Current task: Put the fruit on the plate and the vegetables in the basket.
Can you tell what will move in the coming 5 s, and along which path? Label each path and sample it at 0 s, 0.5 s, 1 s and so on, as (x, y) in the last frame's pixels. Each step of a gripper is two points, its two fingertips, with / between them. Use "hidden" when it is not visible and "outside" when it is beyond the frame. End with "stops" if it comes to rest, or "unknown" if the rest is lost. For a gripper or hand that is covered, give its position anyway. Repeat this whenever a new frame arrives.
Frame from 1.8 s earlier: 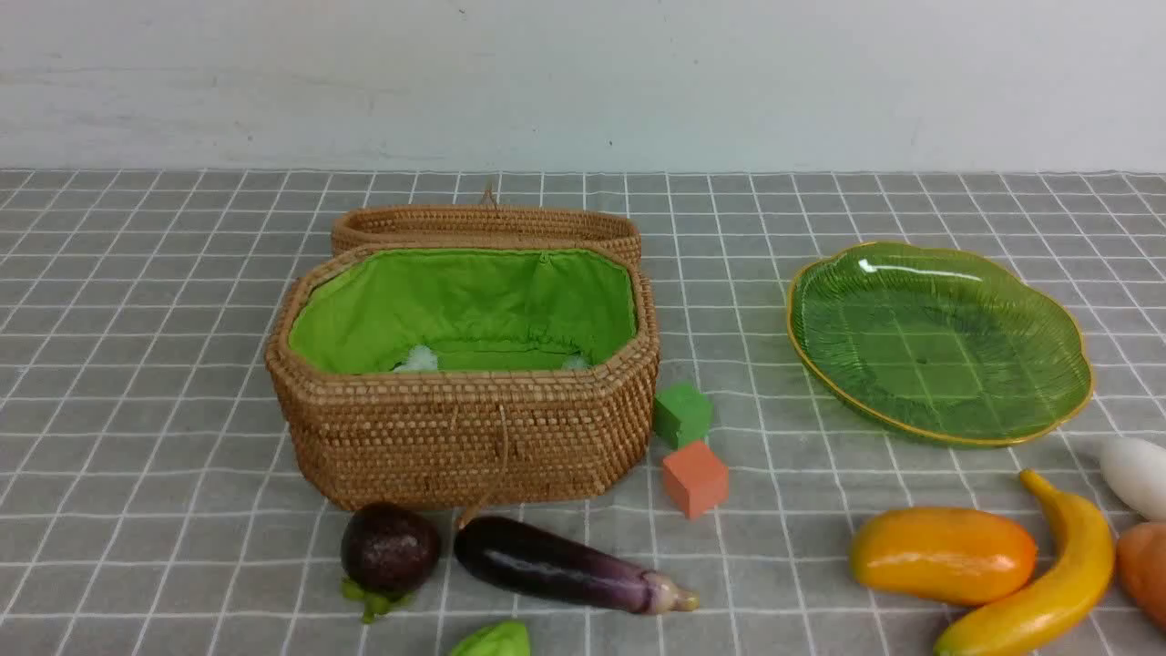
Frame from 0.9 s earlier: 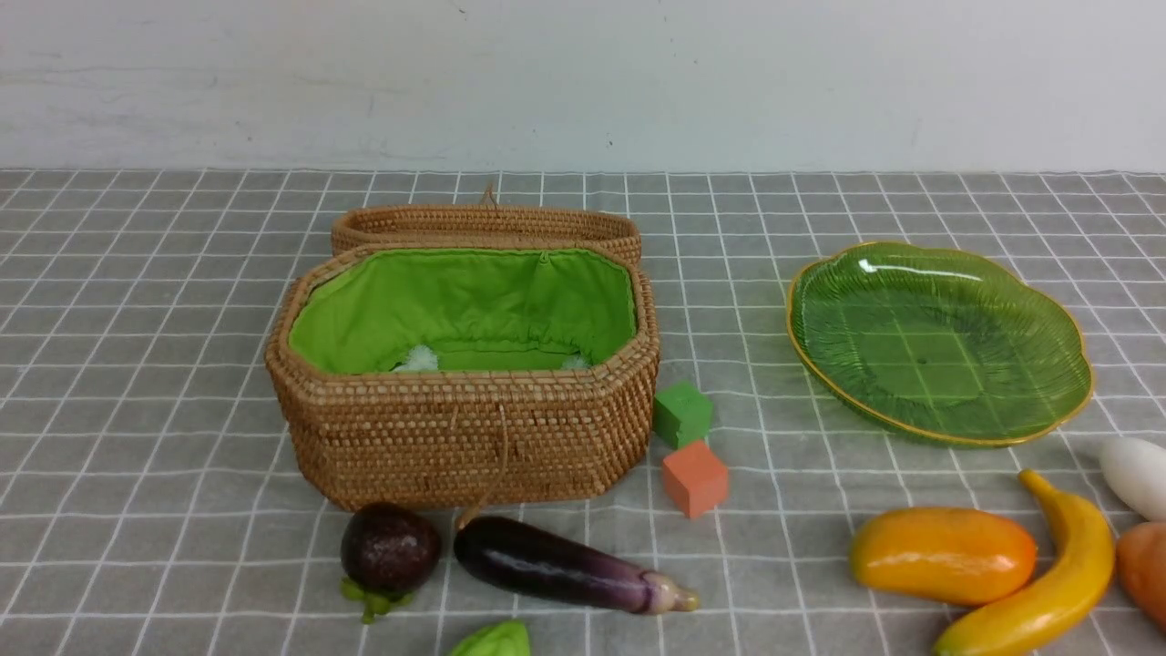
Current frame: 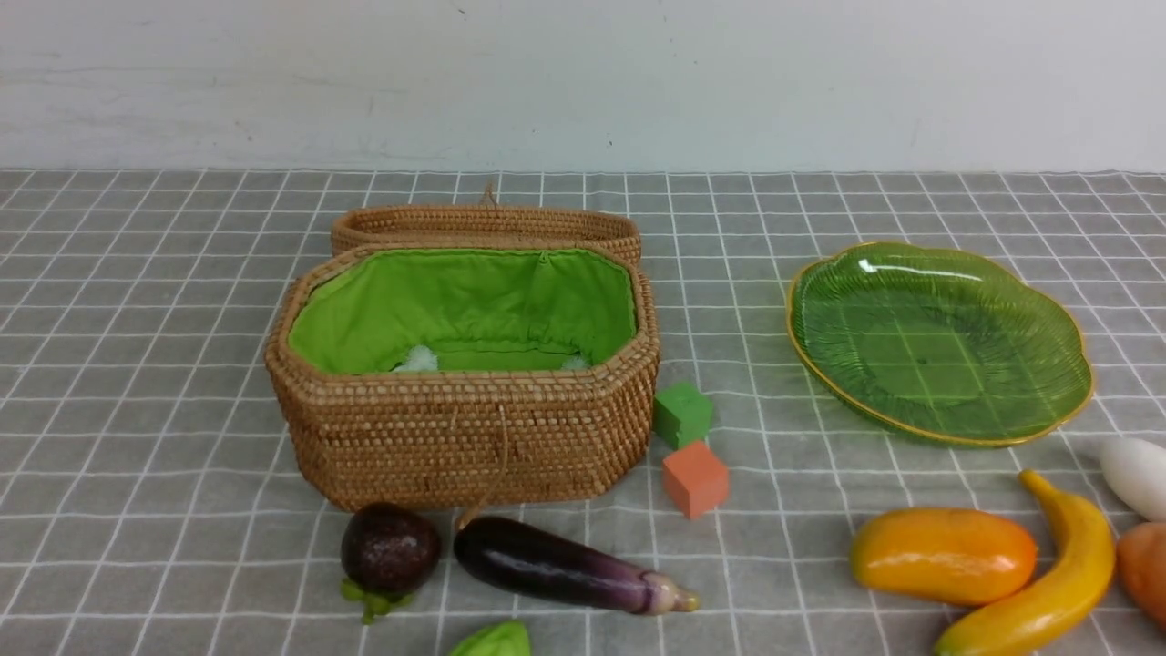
robot's left gripper: outside outside outside outside (170, 599)/(211, 597) (175, 621)/(216, 620) (174, 641)/(216, 640) (174, 645)/(216, 644) (173, 646)/(215, 645) (173, 637)/(215, 635) (173, 637)/(215, 635)
robot's right gripper: outside outside outside outside outside outside (1164, 586)/outside outside outside (1147, 579)/outside outside

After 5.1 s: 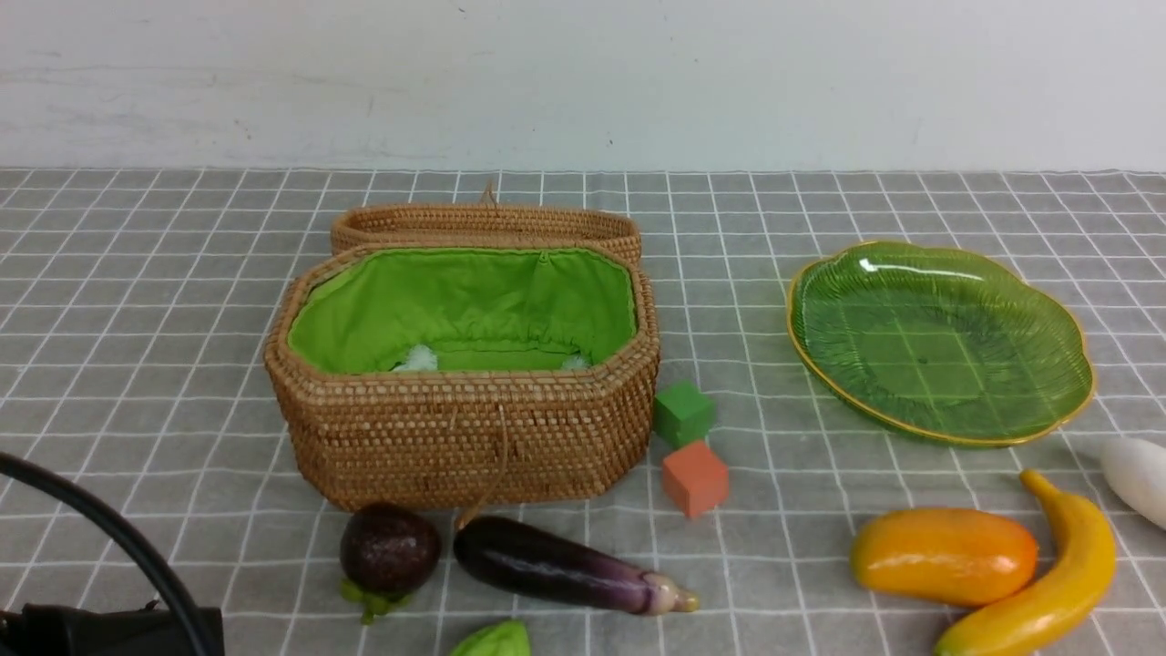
orange-brown potato: hidden (687, 219) (567, 308) (462, 353) (482, 378) (492, 383) (499, 388) (501, 390) (501, 390) hidden hidden
white radish with leaves: (1144, 479) (1144, 479) (1144, 479) (1144, 479) (1144, 479) (1147, 478) (1158, 336) (725, 131) (550, 226) (516, 299) (496, 343)
robot's left gripper: (173, 636)/(215, 635) (175, 606)/(217, 607) outside outside outside outside outside (288, 629)/outside (291, 630)/outside (292, 654)/outside (292, 648)/outside
robot's right gripper: outside (727, 215)/(784, 206) (489, 278)/(560, 259) (747, 207)/(818, 186) (1164, 432)/outside (1157, 533)/outside outside (649, 108)/(703, 81) (499, 240)/(552, 202) (741, 119)/(821, 84) (920, 449)/(993, 423)

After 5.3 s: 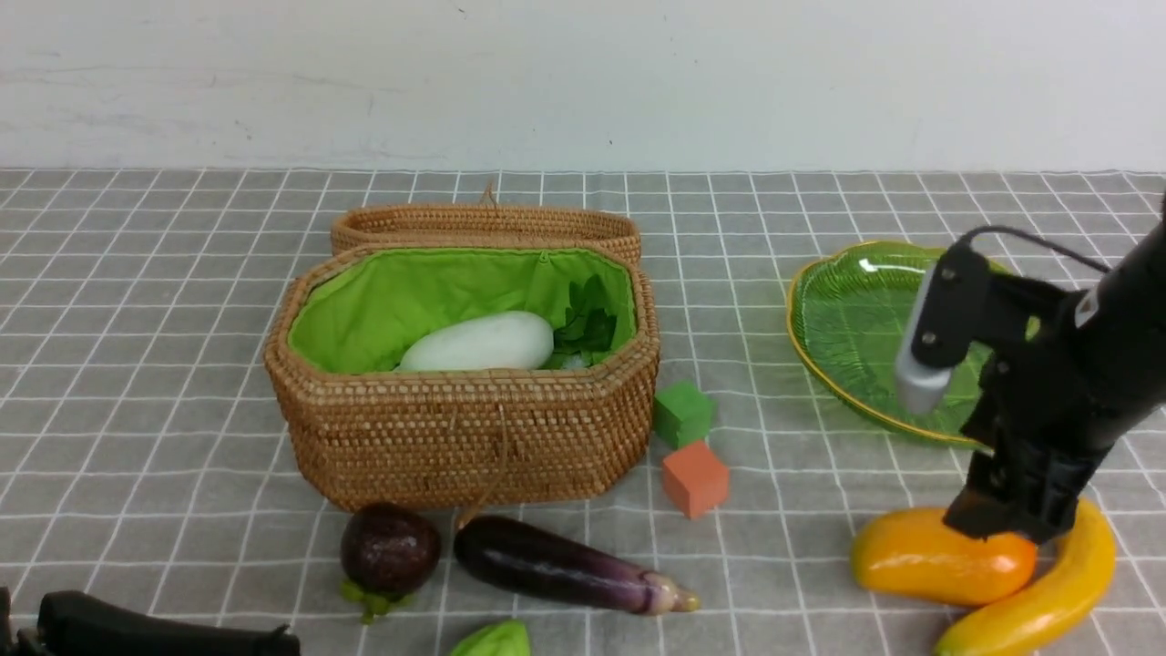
orange mango: (944, 556) (930, 522) (903, 429) (932, 327) (923, 312) (900, 312) (923, 316) (924, 315) (907, 312) (891, 310) (892, 311)
yellow banana: (1057, 581) (1057, 581) (1057, 581) (1057, 581) (1057, 581) (1057, 581) (1054, 573) (1049, 417) (1017, 321) (975, 352) (975, 355)
robot's left gripper: outside outside outside outside outside outside outside outside (238, 603)/(280, 644) (149, 550)/(270, 567) (284, 548)/(388, 568)
robot's right gripper: (955, 523)/(970, 441) (953, 584)/(962, 503) (908, 501)/(928, 439) (916, 320)/(983, 322) (913, 347)/(997, 355) (1054, 436)/(1155, 474) (1031, 560)/(1083, 579) (1118, 306)/outside (1008, 297)/(1056, 319) (1025, 250)/(1118, 279) (869, 300)/(962, 274)

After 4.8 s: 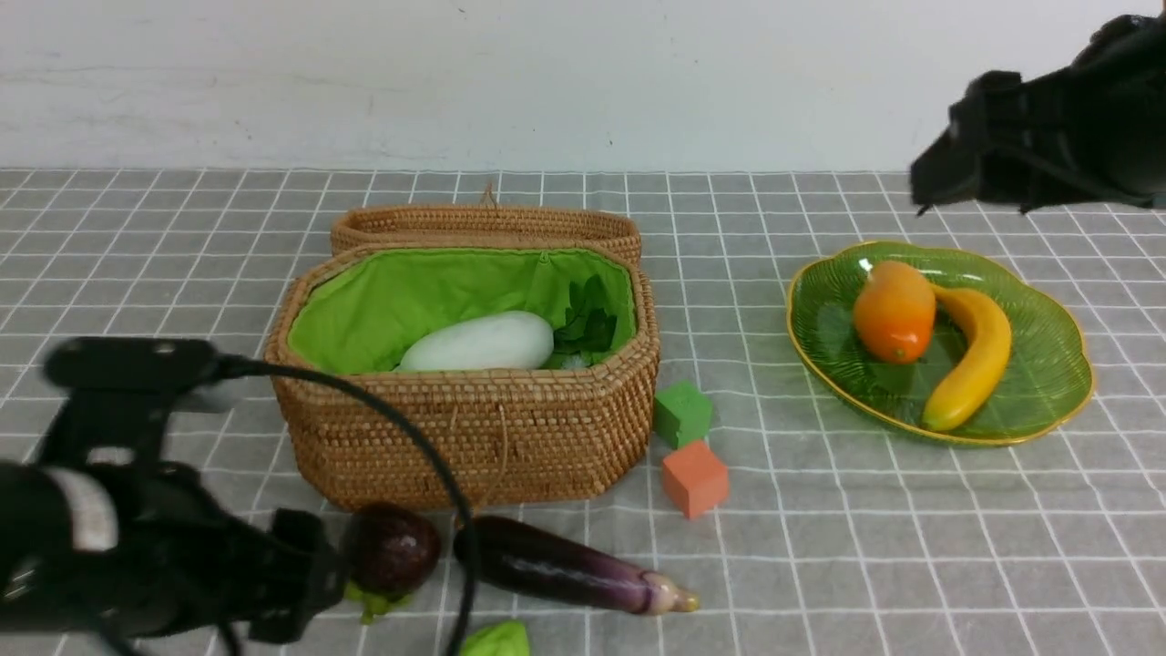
dark purple mangosteen: (388, 556) (388, 556) (390, 553) (373, 555) (368, 577) (509, 516) (740, 391) (871, 333) (882, 344) (892, 354) (901, 362)
robot's left gripper: (220, 569)/(336, 580) (337, 549)/(427, 570) (356, 553)/(427, 571) (334, 574)/(409, 591) (281, 577)/(361, 602) (438, 482)/(507, 515) (753, 361)/(825, 394) (844, 342)/(911, 356) (835, 353)/(902, 353) (830, 371)/(909, 380) (665, 221)/(742, 276)
robot's right gripper: (913, 188)/(1008, 187) (883, 472)/(968, 424) (1008, 482)/(1087, 422) outside outside (1142, 555)/outside (1135, 492)/(1135, 492) outside outside outside outside

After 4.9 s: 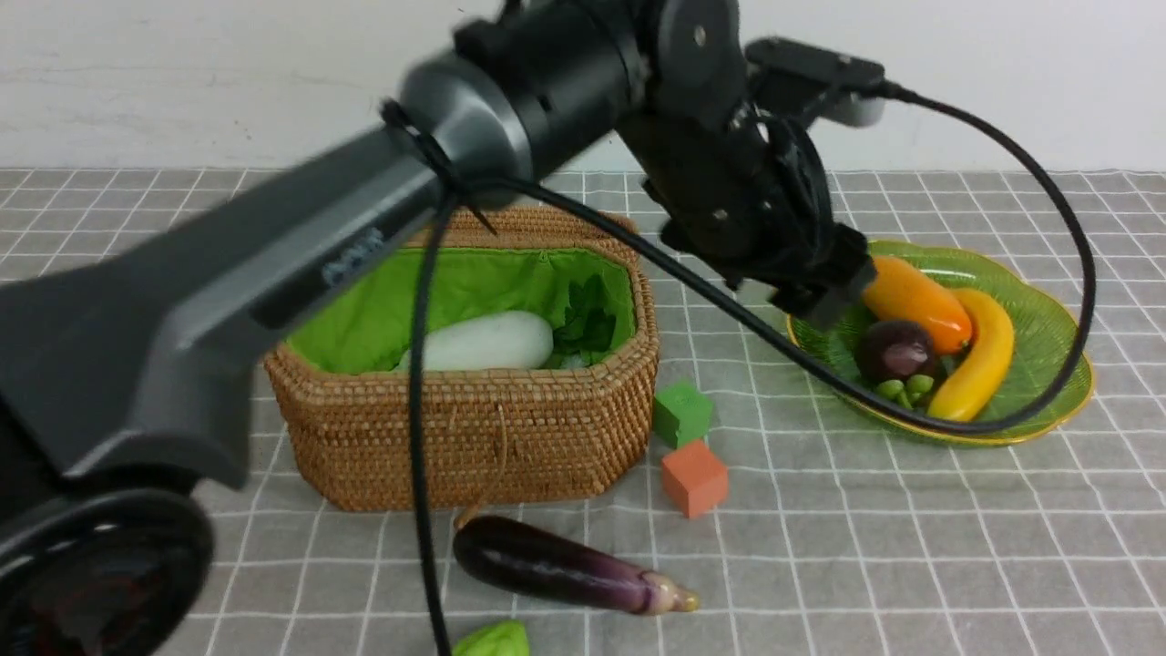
light green gourd: (488, 647) (488, 647) (488, 647) (459, 507) (464, 313) (494, 181) (481, 258) (463, 327) (434, 351) (419, 357) (419, 357)
purple eggplant: (567, 565) (567, 565) (567, 565) (567, 565) (567, 565) (567, 565) (567, 565) (567, 565) (565, 566) (560, 574) (554, 598)
robot's left gripper: (737, 265)/(816, 310) (408, 247)/(507, 312) outside outside (421, 246)/(497, 286) (446, 209)/(511, 243) (454, 262)/(514, 295) (370, 255)/(462, 305) (534, 526)/(536, 602) (596, 560)/(588, 628) (592, 584)/(587, 638)

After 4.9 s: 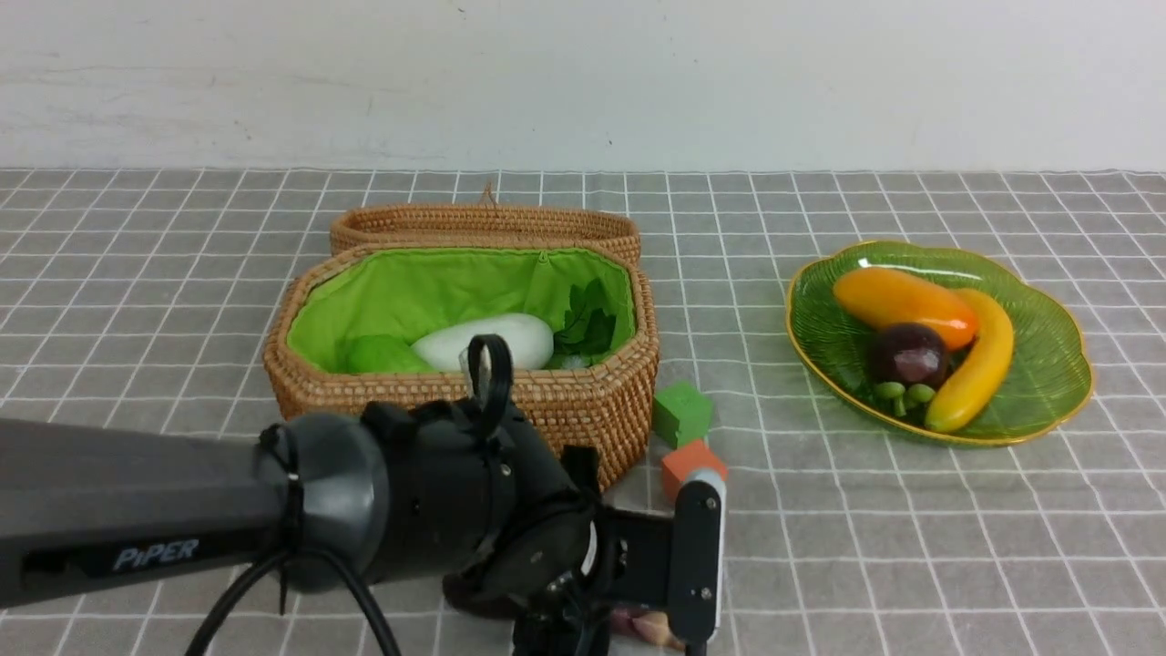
purple eggplant: (557, 598) (542, 599) (530, 567) (526, 406) (523, 244) (521, 268) (519, 293) (517, 317) stops
robot's left gripper: (596, 576)/(589, 636) (581, 590)/(579, 645) (560, 563)/(565, 625) (545, 519)/(554, 587) (521, 219)/(551, 275) (485, 185)/(528, 215) (437, 212)/(514, 239) (157, 325)/(157, 325) outside outside outside

